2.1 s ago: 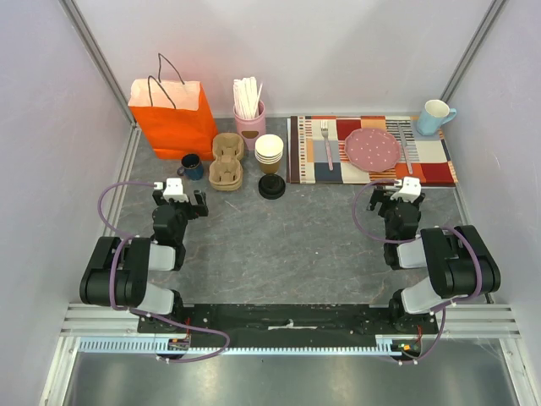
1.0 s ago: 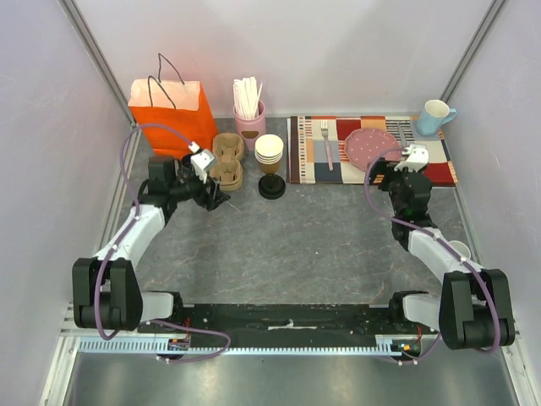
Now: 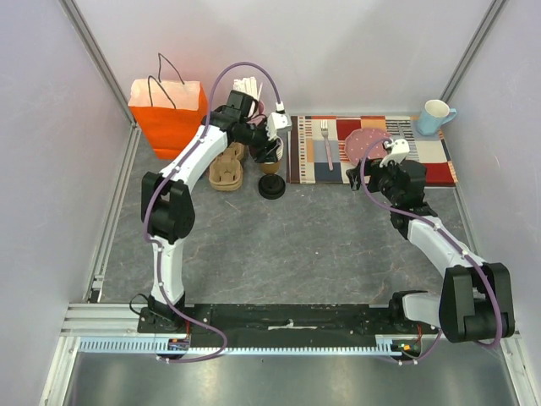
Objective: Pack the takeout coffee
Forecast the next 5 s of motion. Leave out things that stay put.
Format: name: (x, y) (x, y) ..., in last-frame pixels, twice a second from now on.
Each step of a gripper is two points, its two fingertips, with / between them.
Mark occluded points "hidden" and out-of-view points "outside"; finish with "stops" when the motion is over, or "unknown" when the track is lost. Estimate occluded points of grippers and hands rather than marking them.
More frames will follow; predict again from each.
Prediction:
robot's left gripper: (274, 148)/(277, 160) (273, 149)/(274, 156) (272, 151)/(273, 156) (273, 156)/(273, 156) (271, 152)/(271, 152) (270, 147)/(270, 147) stops
robot's right gripper: (348, 172)/(373, 168) (347, 172)/(372, 168) (347, 172)/(372, 168) (347, 172)/(372, 168) (335, 174)/(359, 168) (304, 160)/(322, 161) (279, 147)/(290, 154) (276, 141)/(286, 148) (274, 144)/(283, 152) stops

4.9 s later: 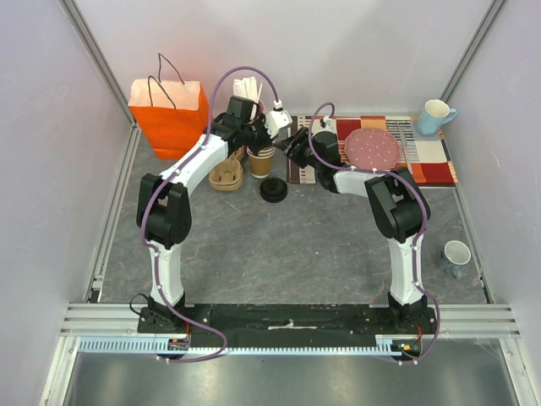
brown paper cup: (260, 151) (259, 149) (256, 144) (256, 139) (254, 131) (252, 208) (250, 226) (246, 213) (246, 219) stops
robot's left gripper: (272, 145)/(272, 145) (271, 142)/(271, 142) (268, 136)/(268, 136) (266, 133)/(266, 133) (263, 125)/(263, 125) (260, 210)/(260, 210) (256, 227)/(256, 227) (251, 216)/(251, 216) (253, 223)/(253, 223) (249, 202)/(255, 221) (212, 185)/(225, 197)
robot's right gripper: (276, 146)/(286, 153) (273, 144)/(284, 152) (270, 147)/(282, 154) (272, 153)/(285, 159) (276, 141)/(291, 147) (297, 137)/(315, 143) (304, 147)/(323, 152) (304, 148)/(323, 153) (301, 151)/(321, 155) (285, 164)/(305, 159) (271, 181)/(280, 169)

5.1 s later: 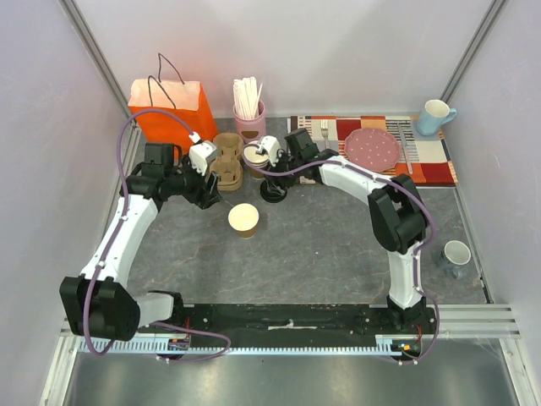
black cup lid: (273, 189) (274, 188) (275, 188) (274, 184) (266, 181) (243, 214) stops
robot's left gripper: (208, 187)/(222, 198) (206, 188)/(219, 198) (207, 190)/(220, 200) (207, 190)/(220, 200) (204, 189)/(218, 199) (195, 191)/(210, 199) (192, 190)/(207, 198) (192, 190)/(207, 198) (192, 190)/(207, 198) (209, 195)/(209, 195) (225, 209)/(225, 209)
robot's right gripper: (270, 190)/(277, 177) (269, 195)/(273, 187) (271, 192)/(271, 192) (270, 191)/(270, 191) (256, 181)/(256, 181) (238, 221)/(238, 221) (238, 222)/(238, 222) (239, 223)/(239, 223) (237, 229)/(240, 219) (231, 216)/(234, 206) (243, 204)/(243, 204)

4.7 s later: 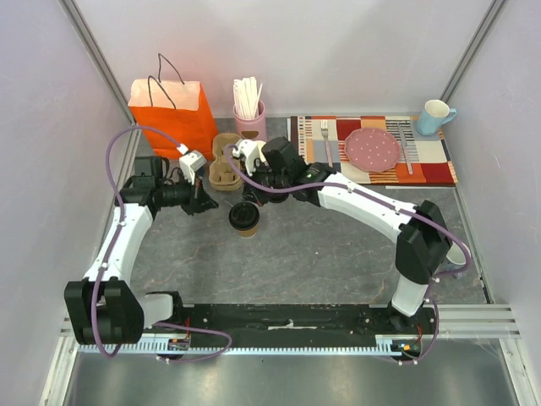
robot's left gripper: (218, 204)/(218, 204) (234, 204)/(234, 204) (242, 211)/(242, 211) (237, 205)/(237, 205) (237, 214)/(237, 214) (231, 182)/(232, 183) (190, 120)/(206, 134) (159, 107)/(173, 122) (166, 108)/(179, 124) (165, 94)/(179, 107) (171, 85)/(171, 85)
robot's right gripper: (241, 199)/(241, 199) (242, 202)/(242, 202) (248, 210)/(248, 210) (248, 209)/(248, 209) (251, 214)/(251, 214) (246, 197)/(247, 196) (252, 192)/(270, 173) (262, 200)/(279, 181) (262, 206)/(277, 188) (260, 211)/(276, 194) (260, 211)/(275, 195)

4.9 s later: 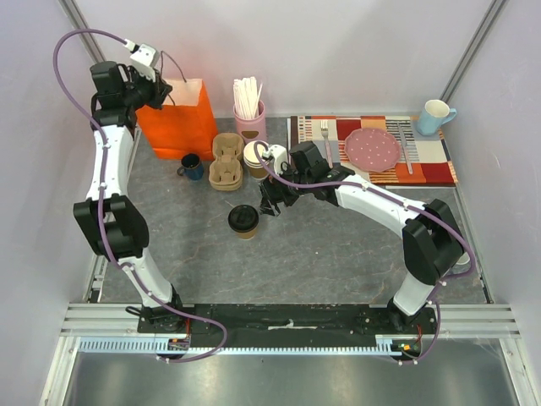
orange paper bag: (175, 118) (162, 108) (181, 103) (236, 132) (300, 188) (328, 200) (317, 202) (306, 197) stops
robot's left gripper: (172, 87)/(172, 87) (159, 60)/(159, 60) (165, 27)/(165, 27) (236, 55)/(236, 55) (326, 130)/(326, 130) (324, 198)/(324, 198) (308, 183)/(308, 188) (303, 151)/(308, 177) (287, 132)/(298, 158) (229, 112)/(243, 124) (211, 157)/(225, 161)
robot's right gripper: (260, 211)/(275, 195) (260, 211)/(275, 195) (267, 190)/(285, 173) (366, 139)/(398, 138) (412, 148)/(447, 156) (407, 153)/(442, 158) (386, 157)/(418, 157) (377, 159)/(407, 158) (372, 160)/(400, 157) (366, 160)/(394, 155) (358, 162)/(386, 155)

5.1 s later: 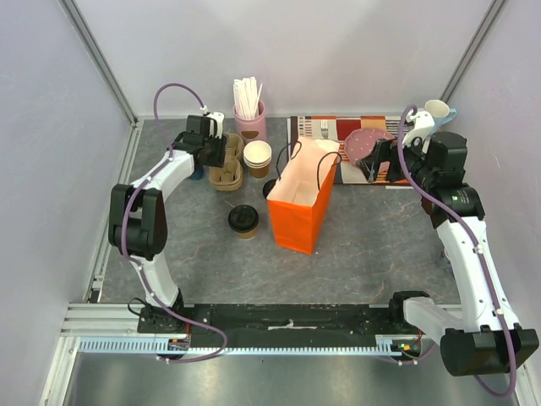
cardboard cup carrier: (227, 160) (227, 159) (227, 159) (228, 158) (228, 157) (227, 156) (226, 156) (226, 155) (226, 149) (220, 129) (226, 89)
robot's left gripper: (208, 157)/(222, 160) (215, 161)/(218, 161) (212, 160)/(219, 161) (213, 164)/(218, 165) (215, 163)/(216, 163) (215, 160)/(216, 160) (215, 158)/(215, 159) (216, 158)/(216, 158) (215, 144)/(215, 144) (210, 126)/(210, 126) (206, 81)/(206, 81)
robot's right gripper: (357, 162)/(385, 156) (356, 163)/(383, 156) (355, 163)/(382, 156) (354, 164)/(382, 156) (353, 164)/(381, 156) (353, 164)/(381, 156) (353, 164)/(380, 156) (353, 164)/(380, 157) (353, 164)/(380, 156) (354, 157)/(382, 148) (351, 112)/(378, 102)

